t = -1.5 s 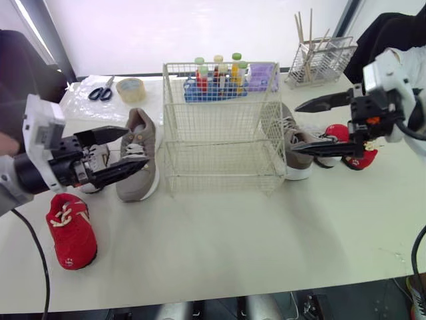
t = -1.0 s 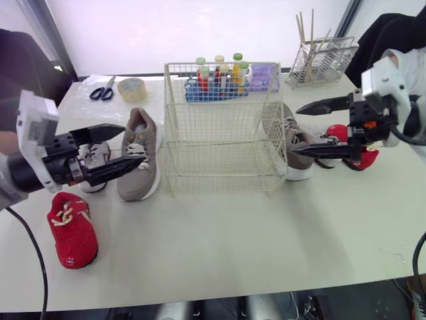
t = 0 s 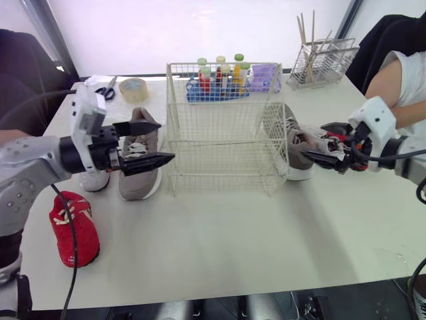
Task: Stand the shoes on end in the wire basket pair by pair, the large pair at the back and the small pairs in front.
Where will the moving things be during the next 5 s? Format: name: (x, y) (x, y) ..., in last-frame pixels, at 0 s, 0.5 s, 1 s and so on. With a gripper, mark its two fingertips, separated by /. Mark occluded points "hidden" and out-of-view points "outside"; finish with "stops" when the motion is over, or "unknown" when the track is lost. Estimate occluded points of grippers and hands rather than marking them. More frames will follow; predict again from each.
large gray sneaker: (288, 141) (286, 141) (285, 141) (323, 49) (253, 46) (201, 79) (190, 90) (206, 77) (230, 62) (224, 55) (230, 55)
left gripper: (162, 125)/(176, 155) (163, 125)/(177, 155) (165, 125)/(179, 155) (168, 112)/(182, 142) (136, 74)/(148, 93) (121, 67)/(132, 80) (127, 80)/(139, 88) (138, 80)/(149, 85) (152, 77)/(162, 81) (151, 77)/(160, 80) (153, 112)/(172, 129)
right gripper: (320, 127)/(300, 153) (312, 133)/(297, 150) (304, 139)/(295, 148) (348, 55)/(343, 72) (314, 43)/(307, 60) (273, 59)/(271, 78) (265, 62)/(263, 81) (330, 38)/(315, 69) (280, 81)/(260, 87) (252, 59)/(236, 53) (252, 48)/(240, 48)

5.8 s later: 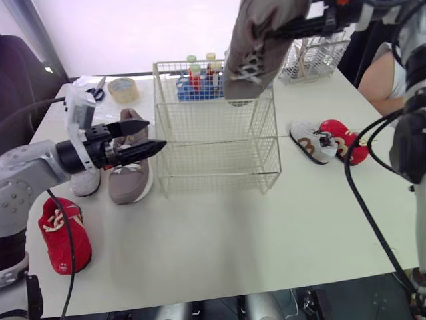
large gray sneaker: (264, 40) (254, 59) (245, 76) (246, 81) (248, 85) (250, 85) (250, 85) (250, 85) (250, 85) (250, 85) (256, 84)
large gray sneaker: (132, 158) (132, 158) (132, 158) (134, 157) (138, 155) (138, 155) (140, 153) (141, 151) (137, 152) (131, 145) (131, 13)
small white shoe: (86, 167) (86, 167) (86, 167) (89, 166) (94, 163) (97, 161) (97, 161) (97, 161) hidden (97, 161) hidden
white wire basket: (217, 130) (217, 130) (217, 130) (219, 130) (224, 130) (227, 129) (227, 129) (227, 129) (227, 129) (227, 129) (232, 128)
left gripper: (150, 123)/(167, 142) (149, 122)/(167, 142) (147, 121)/(167, 142) (119, 107)/(143, 126) (88, 99)/(115, 111) (102, 111)/(126, 123) (110, 94)/(135, 118) (118, 78)/(143, 112) (124, 103)/(140, 121) (122, 110)/(134, 116) outside
right gripper: (272, 25)/(265, 35) (267, 45)/(261, 70) (272, 48)/(267, 88) (288, 23)/(285, 72) (255, 48)/(259, 103) (235, 69)/(236, 126) (231, 90)/(231, 143) (227, 111)/(225, 161) (226, 116)/(224, 165) (228, 114)/(226, 163) (230, 111)/(228, 158)

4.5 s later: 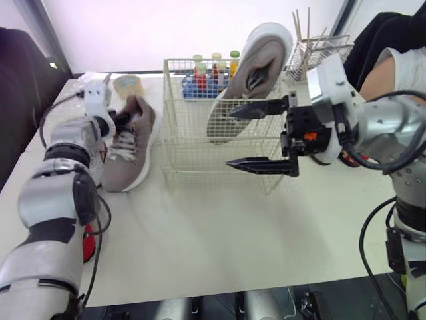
large gray sneaker: (250, 85) (256, 84) (256, 84) (256, 84) (256, 87) (255, 92) (253, 91) stops
large gray sneaker: (131, 145) (131, 13) (174, 25) (208, 40) (208, 68) (209, 85) (206, 85) (207, 83) stops
small white shoe: (319, 145) (319, 145) (319, 145) (319, 145) (319, 145) (319, 145) (319, 145) (319, 145) (319, 145) (329, 119) (345, 75)
left gripper: (122, 110)/(134, 116) outside outside (180, 2)/(190, 3) (178, 27)/(197, 38) (172, 68)/(203, 84) (163, 91)/(191, 105) (167, 104)/(190, 123) (171, 117)/(189, 141) (172, 113)/(190, 138) (171, 97)/(190, 121)
right gripper: (228, 114)/(226, 163) (230, 111)/(228, 158) (238, 112)/(232, 160) (243, 113)/(235, 162) (244, 113)/(236, 161) (256, 105)/(248, 152) (279, 102)/(269, 142) (298, 117)/(287, 148) (316, 132)/(304, 154) (336, 116)/(324, 133) (356, 81)/(346, 94)

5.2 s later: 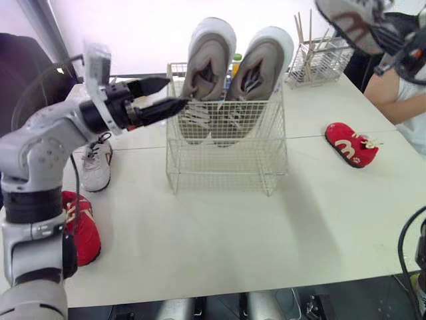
small white shoe: (354, 19) (226, 49) (205, 86) (218, 77) (226, 55) (235, 50) (231, 53) (235, 70) (254, 106) (257, 125) (254, 128)
left gripper: (171, 80)/(190, 100) (173, 58)/(186, 71) (174, 69)/(186, 76) (176, 69)/(186, 71) (184, 57)/(191, 55) (194, 55)/(201, 52) (189, 66)/(201, 67) (173, 82)/(192, 92) (151, 88)/(170, 102) (142, 90)/(163, 107) (87, 99)/(113, 112)
right gripper: (381, 17)/(369, 29) (265, 53)/(264, 65) (242, 83)/(242, 95) (274, 18)/(256, 75) (287, 54)/(273, 58) (258, 47)/(242, 44) (251, 34)/(238, 37) (248, 46)/(240, 59) (261, 81)/(261, 100) (266, 92)/(270, 123) (250, 83)/(257, 130)

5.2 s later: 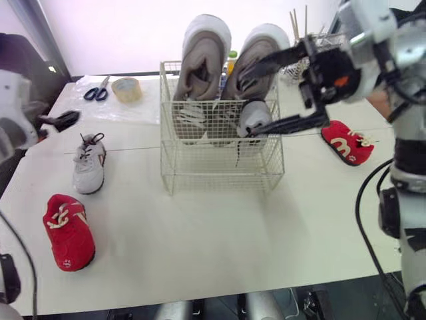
large gray sneaker: (252, 86) (256, 86) (256, 86) (256, 86) (256, 86) (256, 86) (256, 86) (258, 88) stops
large gray sneaker: (202, 79) (209, 79) (209, 79) (209, 79) (209, 79) (212, 79) stops
small white shoe: (91, 165) (95, 161) (95, 161) (125, 119) (156, 76) (185, 66) (202, 96) (203, 108) (203, 121) (204, 125) (205, 125)
left gripper: (50, 105)/(80, 114) (50, 139)/(81, 141) (77, 152)/(97, 155) (103, 104)/(120, 105) (130, 57)/(144, 56) (160, 50)/(171, 50) (179, 87)/(192, 91) (171, 96)/(192, 104) (164, 106)/(192, 118) (160, 112)/(184, 130) (161, 115)/(175, 139)
right gripper: (240, 78)/(248, 132) (225, 85)/(239, 142) (227, 84)/(239, 142) (232, 81)/(242, 137) (238, 79)/(245, 131) (242, 77)/(248, 129) (243, 78)/(249, 129) (244, 78)/(249, 129) (245, 79)/(249, 129) (284, 90)/(278, 131) (351, 107)/(326, 133)

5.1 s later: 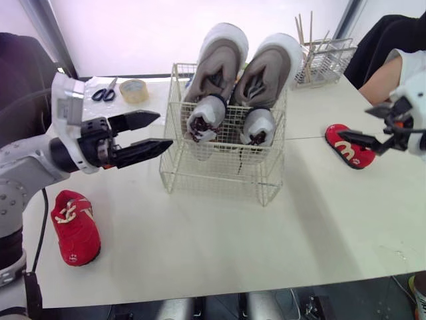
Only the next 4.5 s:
small red shoe: (352, 147) (352, 147) (349, 146) (353, 92) (357, 38) (314, 14) (216, 36) (207, 49) (202, 49) (196, 19)
left gripper: (161, 115)/(174, 141) (170, 125)/(182, 153) (167, 124)/(183, 153) (170, 96)/(185, 119) (172, 69)/(186, 85) (171, 44)/(180, 49) (162, 32)/(164, 17) (160, 43)/(165, 33) (159, 46)/(165, 41) (156, 28)/(159, 15)
right gripper: (364, 111)/(336, 133) (386, 127)/(359, 143) (364, 136)/(343, 151) (374, 84)/(358, 95) (385, 31)/(373, 39) (351, 9)/(343, 18) (263, 37)/(257, 50) (265, 36)/(255, 62) (272, 40)/(259, 69) (273, 80)/(260, 78)

